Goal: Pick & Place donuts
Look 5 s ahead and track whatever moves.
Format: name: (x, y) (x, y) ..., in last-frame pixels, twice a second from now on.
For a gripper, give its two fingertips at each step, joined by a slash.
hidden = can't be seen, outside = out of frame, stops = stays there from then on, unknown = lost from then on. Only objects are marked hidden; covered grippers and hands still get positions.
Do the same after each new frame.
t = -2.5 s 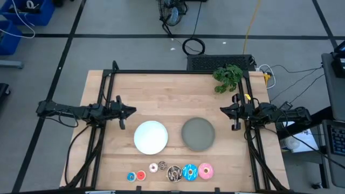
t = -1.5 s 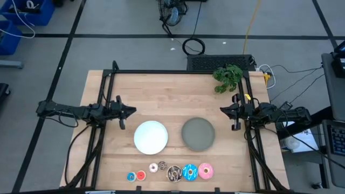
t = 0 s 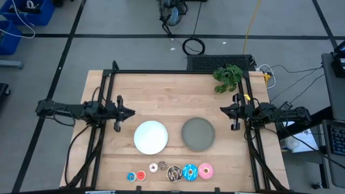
robot's left gripper: (136, 112)/(136, 113) (141, 124)/(141, 125) (140, 150)/(140, 152) (139, 162)/(140, 164) (134, 166)/(136, 171) (127, 166)/(129, 175) (129, 167)/(131, 176) (131, 168)/(133, 177) (131, 169)/(132, 178) (130, 174)/(130, 175) (128, 164)/(128, 164)

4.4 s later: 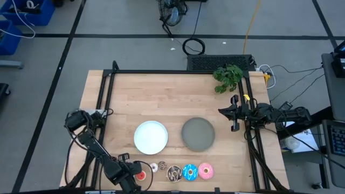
robot's left gripper: (130, 173)/(131, 176) (129, 168)/(129, 169) (123, 149)/(123, 150) (142, 139)/(142, 139) (152, 128)/(152, 129) (152, 127)/(153, 134) (150, 125)/(151, 136) (143, 144)/(143, 144) (143, 151)/(143, 151) (144, 163)/(145, 168) (145, 178)/(144, 184)

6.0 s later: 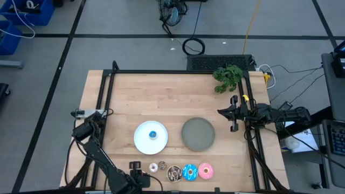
robot's left gripper: (142, 176)/(141, 183) (142, 176)/(142, 183) (143, 177)/(142, 183) (143, 178)/(143, 181) (139, 173)/(139, 173) (129, 149)/(129, 150) (120, 134)/(120, 135) (126, 138)/(126, 138) (141, 142)/(142, 142) (147, 144)/(147, 145) (147, 141)/(147, 148)

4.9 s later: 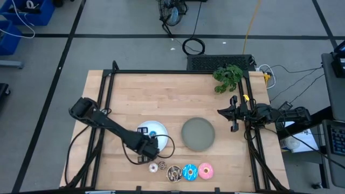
robot's left gripper: (147, 142)/(147, 148) (143, 143)/(144, 150) (137, 153)/(137, 154) (138, 153)/(138, 153) (139, 151)/(139, 151) (144, 150)/(144, 150) (152, 160)/(152, 161) (156, 163)/(156, 163) (157, 163)/(157, 164) (159, 162)/(158, 168) (160, 161)/(158, 168)

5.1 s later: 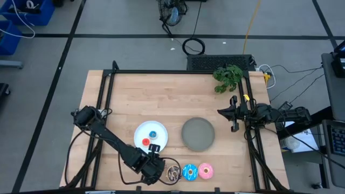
robot's left gripper: (160, 161)/(158, 168) (159, 163)/(157, 170) (159, 165)/(157, 171) (156, 162)/(154, 169) (155, 163)/(153, 169) (153, 167)/(153, 167) (143, 161)/(143, 161) (131, 145)/(131, 145) (134, 144)/(134, 145) (147, 144)/(147, 144) (158, 142)/(157, 143)

